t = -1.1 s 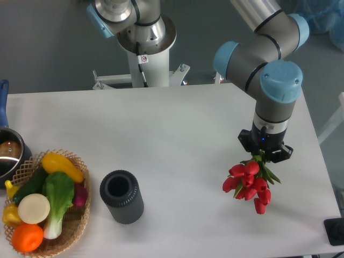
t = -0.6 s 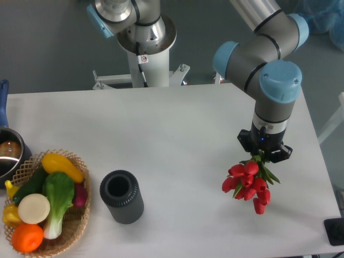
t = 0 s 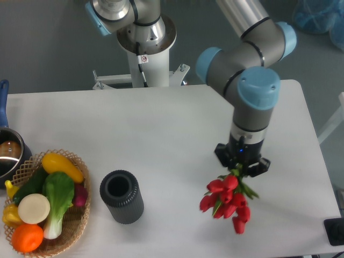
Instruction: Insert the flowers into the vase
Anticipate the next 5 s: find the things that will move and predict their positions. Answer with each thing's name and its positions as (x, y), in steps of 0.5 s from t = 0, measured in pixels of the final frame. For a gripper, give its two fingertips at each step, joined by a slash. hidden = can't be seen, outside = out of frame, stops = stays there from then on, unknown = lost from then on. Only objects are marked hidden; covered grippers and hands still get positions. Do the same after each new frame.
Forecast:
red tulip bouquet: (228, 198) (200, 208) (189, 200) (173, 194) (117, 183) (101, 174) (108, 180) (111, 186) (111, 191) (111, 194) (110, 193)
gripper: (237, 177)/(237, 177) (211, 197)/(211, 197) (188, 192)/(188, 192) (183, 190)/(183, 190) (123, 183)/(122, 182) (102, 175)/(100, 173) (112, 182)/(110, 180) (112, 184)/(110, 182) (117, 194)/(115, 191) (116, 193)/(114, 189) (119, 195)/(116, 191)

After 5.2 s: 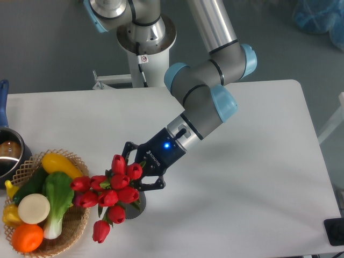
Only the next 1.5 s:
red tulip bouquet: (110, 193) (113, 186) (116, 182) (116, 182)
gripper: (119, 194)/(114, 187) (127, 196)/(110, 174) (155, 189)/(129, 162) (205, 173)/(175, 152)

